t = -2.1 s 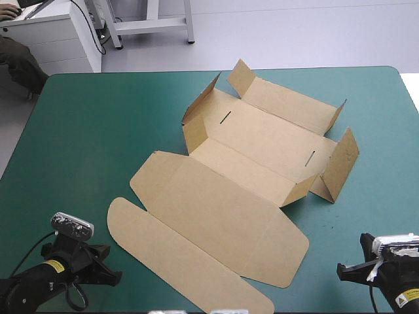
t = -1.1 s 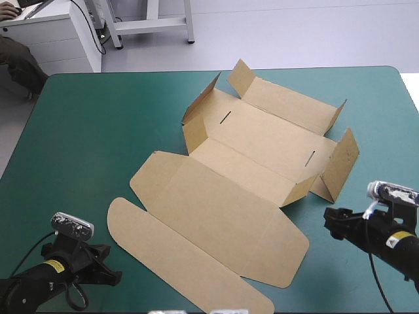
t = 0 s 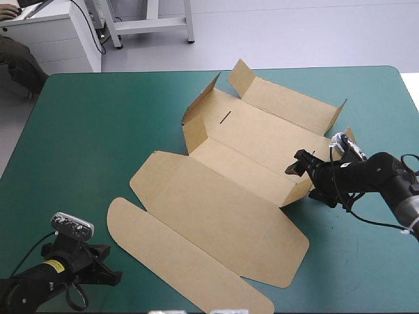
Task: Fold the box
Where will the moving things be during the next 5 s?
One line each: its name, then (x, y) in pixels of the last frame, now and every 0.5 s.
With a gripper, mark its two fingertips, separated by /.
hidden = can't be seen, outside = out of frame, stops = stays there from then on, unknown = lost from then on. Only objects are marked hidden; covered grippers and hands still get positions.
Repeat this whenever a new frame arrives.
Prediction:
brown cardboard box: (238, 178) (238, 178) (235, 175) (242, 176) (260, 173) (273, 173) (263, 188) (237, 210) (237, 213) (238, 217) (239, 221)
left gripper: (101, 249)/(107, 252) (101, 249)/(107, 252) (101, 249)/(107, 252) (101, 243)/(106, 246) (98, 230)/(103, 232) (97, 223)/(102, 225) (99, 222)/(104, 225) (101, 222)/(107, 225) (101, 220)/(106, 222) stops
right gripper: (285, 172)/(291, 168) (288, 179)/(293, 176) (294, 185)/(298, 182) (302, 174)/(306, 171) (315, 149)/(319, 147) (312, 128)/(315, 125) (279, 129)/(281, 125) (232, 140)/(233, 136) (230, 143)/(230, 140) (229, 150)/(229, 146) (227, 157)/(228, 144)

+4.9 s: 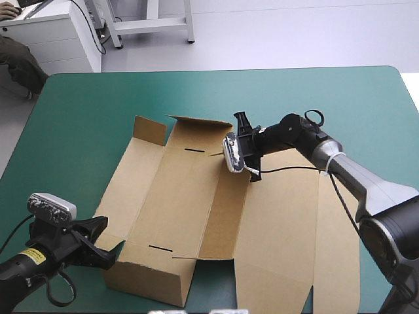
left gripper: (100, 218)/(105, 221) (100, 218)/(105, 221) (100, 218)/(105, 221) (100, 218)/(105, 221) (100, 216)/(105, 218) (103, 212)/(108, 215) (120, 185)/(123, 188) (136, 169)/(135, 175) (116, 160)/(100, 167) (100, 175)/(73, 189) (117, 194)/(93, 207)
right gripper: (227, 154)/(227, 150) (226, 166)/(230, 129) (249, 143)/(256, 121) (278, 131)/(285, 125) (308, 149)/(312, 145) (332, 181)/(336, 177) (342, 203)/(346, 200) (344, 208)/(349, 204) (344, 204)/(349, 201) (342, 201)/(347, 198) (340, 201)/(345, 198)

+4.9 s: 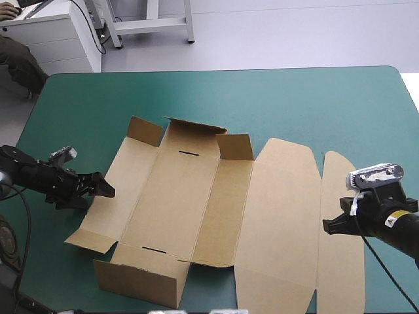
brown cardboard box: (238, 223) (238, 223) (239, 222) (240, 221) (241, 215) (238, 194) (242, 192) (265, 200) (252, 206) (241, 210) (240, 212)
left gripper: (115, 192)/(90, 206) (125, 198)/(100, 210) (132, 203)/(111, 214) (127, 210)/(122, 213) (128, 201)/(125, 204) (132, 165)/(129, 167) (151, 148)/(148, 147) (180, 138)/(177, 136) (197, 153)/(196, 151) (210, 165)/(210, 163) (212, 166)/(212, 163)
right gripper: (340, 201)/(345, 198) (340, 200)/(345, 196) (340, 198)/(344, 194) (340, 196)/(345, 192) (341, 195)/(345, 192) (343, 192)/(348, 189) (354, 188)/(359, 186) (367, 190)/(371, 188) (367, 189)/(371, 187) (366, 189)/(371, 186) (362, 183)/(367, 181)

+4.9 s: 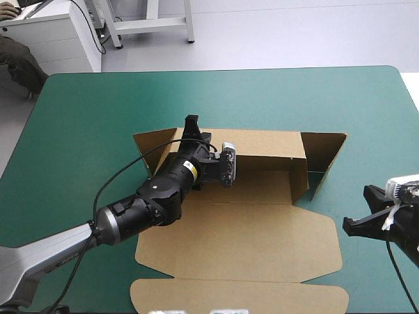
right gripper: (365, 189)/(369, 186) (352, 162)/(357, 160) (345, 132)/(349, 117) (333, 115)/(337, 93) (320, 121)/(326, 101) (318, 131)/(324, 113) (317, 136)/(323, 119) (314, 153)/(318, 142) (302, 161)/(306, 153) (288, 166)/(292, 159) (274, 171)/(279, 165)

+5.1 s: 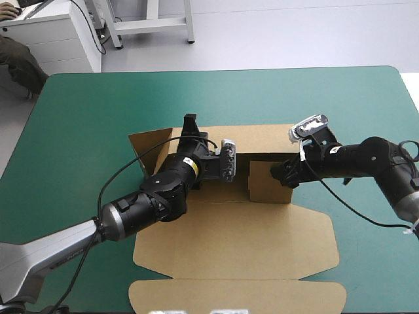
brown cardboard box: (234, 211) (234, 210) (241, 208) (251, 206) (249, 205) (250, 207) (251, 212) (253, 213) (251, 203) (246, 188) (245, 187)
left gripper: (213, 164)/(213, 161) (213, 163)/(213, 160) (218, 166)/(215, 148) (233, 185)/(227, 140) (226, 194)/(222, 148) (180, 166)/(171, 133) (133, 156)/(127, 141) (104, 148)/(100, 144) (104, 143)/(100, 139) stops
right gripper: (271, 172)/(276, 166) (280, 163)/(285, 159) (288, 153)/(293, 150) (292, 144)/(297, 142) (294, 141)/(299, 139) (295, 142)/(300, 139) (296, 143)/(301, 140) (298, 141)/(303, 138) (295, 131)/(301, 129) (284, 123)/(290, 121) (282, 123)/(297, 120)

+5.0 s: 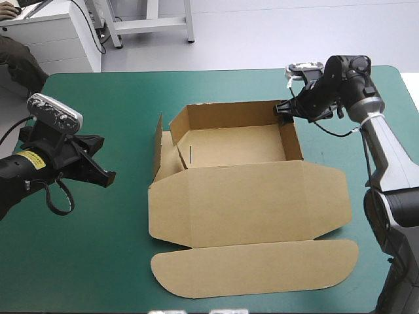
brown cardboard box: (245, 187) (245, 187) (247, 188) (254, 186) (267, 172) (285, 151) (285, 152) (270, 171) (266, 185) (264, 179) (261, 173)
left gripper: (103, 141)/(99, 137) (101, 140)/(98, 136) (101, 140)/(97, 136) (101, 140)/(97, 136) (95, 140)/(91, 136) (85, 141)/(81, 137) (91, 155)/(89, 151) (107, 156)/(106, 151) (154, 157)/(153, 152) (160, 145)/(158, 140) (161, 133)/(160, 128)
right gripper: (282, 123)/(297, 120) (279, 135)/(300, 132) (283, 142)/(297, 139) (291, 135)/(296, 133) (315, 109)/(321, 107) (357, 73)/(363, 71) (366, 70)/(372, 68) (351, 86)/(358, 84) (341, 103)/(347, 101) (337, 97)/(343, 95) (333, 90)/(340, 88)

